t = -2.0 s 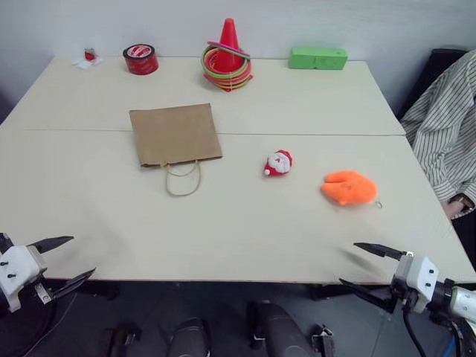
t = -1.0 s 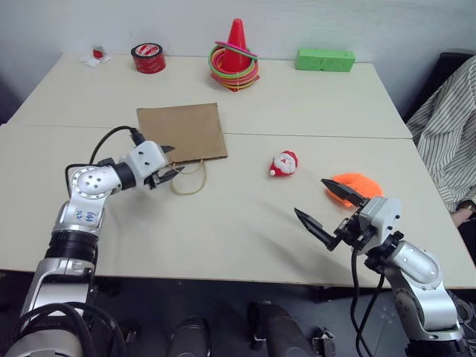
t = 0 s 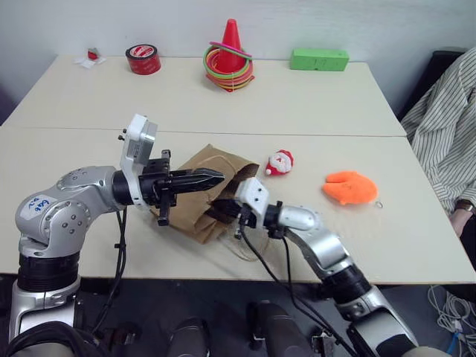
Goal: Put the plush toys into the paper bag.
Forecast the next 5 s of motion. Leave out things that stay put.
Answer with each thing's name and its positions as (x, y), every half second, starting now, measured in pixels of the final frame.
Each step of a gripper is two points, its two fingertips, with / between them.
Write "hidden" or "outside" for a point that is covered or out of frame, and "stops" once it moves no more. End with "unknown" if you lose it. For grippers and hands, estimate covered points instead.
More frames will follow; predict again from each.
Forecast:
brown paper bag: (206, 193) (193, 194) (199, 197) (202, 198) (202, 199) (202, 201) (199, 204) (198, 209) (198, 211) (195, 212) (193, 213)
orange plush toy: (350, 187) (350, 187) (350, 187) (350, 187) (347, 184) (345, 181) (287, 195) (237, 208) (214, 212) (209, 214) (207, 215)
left gripper: (224, 175)/(225, 178) (175, 110)/(176, 113) (210, 138)/(210, 141) (217, 149)/(219, 152) (220, 155)/(221, 158) (222, 161)/(223, 164) (220, 160)/(221, 163) (222, 161)/(224, 164) (220, 163)/(221, 166) (211, 163)/(212, 166) (206, 162)/(208, 165)
right gripper: (210, 202)/(205, 211) (212, 216)/(212, 219) (228, 199)/(224, 213) (275, 190)/(269, 208) (313, 184)/(309, 198) (351, 178)/(348, 189) (296, 190)/(294, 202) (241, 200)/(240, 215) (240, 179)/(237, 214) (276, 161)/(268, 195) (279, 150)/(271, 178)

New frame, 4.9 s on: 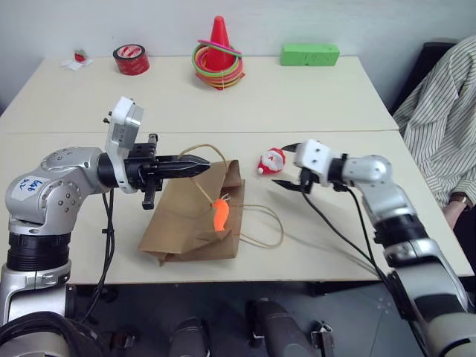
brown paper bag: (193, 213) (192, 213) (184, 206) (178, 210) (174, 210) (172, 210) (171, 210) (196, 211) (230, 187) (229, 183) (227, 183)
orange plush toy: (207, 215) (207, 215) (200, 209) (196, 207) (190, 211) (187, 211) (187, 213) (203, 217) (230, 195) (231, 190) (231, 190)
Santa plush toy: (271, 161) (271, 163) (244, 193) (208, 190) (217, 197) (220, 198) (222, 202) (237, 204) (252, 168) (248, 165) (248, 165)
left gripper: (209, 163)/(210, 166) (196, 158)/(198, 161) (199, 157)/(199, 160) (210, 165)/(212, 168) (207, 167)/(208, 170) (205, 165)/(206, 168) (205, 165)/(206, 168) (196, 161)/(198, 164) (195, 125)/(196, 128) (197, 121)/(202, 132) (153, 138)/(167, 170)
right gripper: (281, 149)/(271, 180) (269, 157)/(269, 168) (247, 186)/(248, 196) (199, 182)/(199, 193) (226, 170)/(221, 198) (245, 192)/(239, 211) (237, 210)/(235, 215) (262, 213)/(261, 216) (279, 160)/(277, 163) (277, 146)/(276, 148) (306, 121)/(315, 125)

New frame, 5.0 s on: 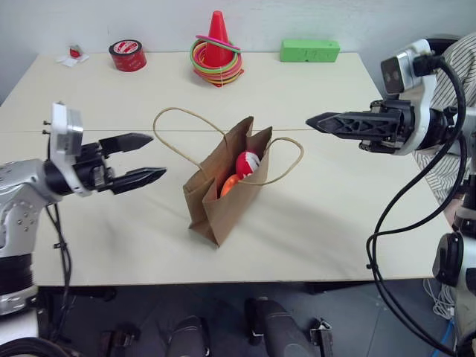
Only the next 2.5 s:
brown paper bag: (227, 183) (227, 181) (226, 179) (227, 183) (229, 191) (231, 199)
Santa plush toy: (248, 165) (244, 163) (240, 162) (239, 168) (240, 180) (240, 192)
left gripper: (153, 138)/(167, 170) (172, 156)/(193, 181) (191, 175)/(220, 192) (188, 179)/(212, 192) (180, 177)/(195, 196) (173, 174)/(178, 199)
right gripper: (306, 121)/(315, 125) (265, 162)/(271, 166) (225, 204)/(226, 207) (244, 209)/(243, 217) (290, 204)/(286, 221) (337, 199)/(330, 225)

